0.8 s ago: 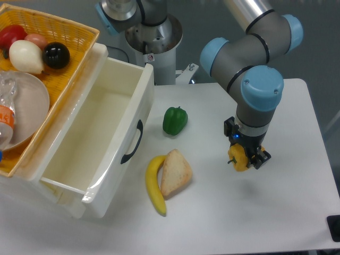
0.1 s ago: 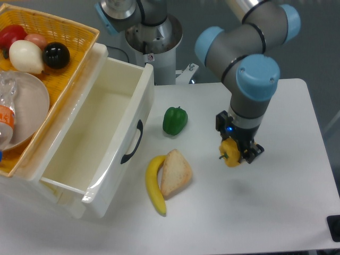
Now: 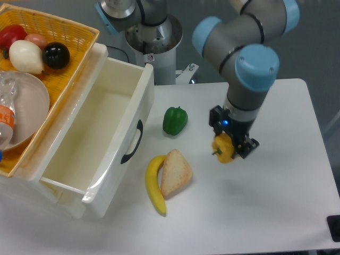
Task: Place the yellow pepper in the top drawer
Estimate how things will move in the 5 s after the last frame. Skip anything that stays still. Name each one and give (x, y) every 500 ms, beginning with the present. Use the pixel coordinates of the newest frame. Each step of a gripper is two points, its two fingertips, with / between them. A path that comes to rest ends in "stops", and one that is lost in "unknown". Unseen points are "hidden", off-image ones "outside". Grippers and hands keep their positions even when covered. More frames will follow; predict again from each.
yellow bell pepper: (224, 148) (186, 137) (152, 125) (122, 117) (100, 116) (98, 122) (97, 125) (93, 125) (94, 133) (86, 147) (89, 150)
gripper: (233, 153)/(223, 143) (193, 138)/(182, 129) (157, 132)/(145, 122) (126, 121)/(113, 111) (105, 123)/(93, 112) (103, 128)/(92, 117) (103, 131)/(91, 121) (101, 132)/(89, 121) (96, 133)/(83, 121) (102, 139)/(80, 117) (102, 140)/(79, 117)

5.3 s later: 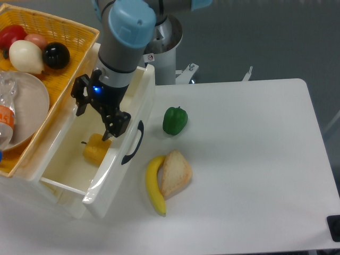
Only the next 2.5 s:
gripper: (103, 137)/(79, 114) (144, 143)/(114, 122) (185, 153)/(154, 135) (240, 162)/(212, 145) (252, 163)/(231, 141) (253, 164)/(232, 141)

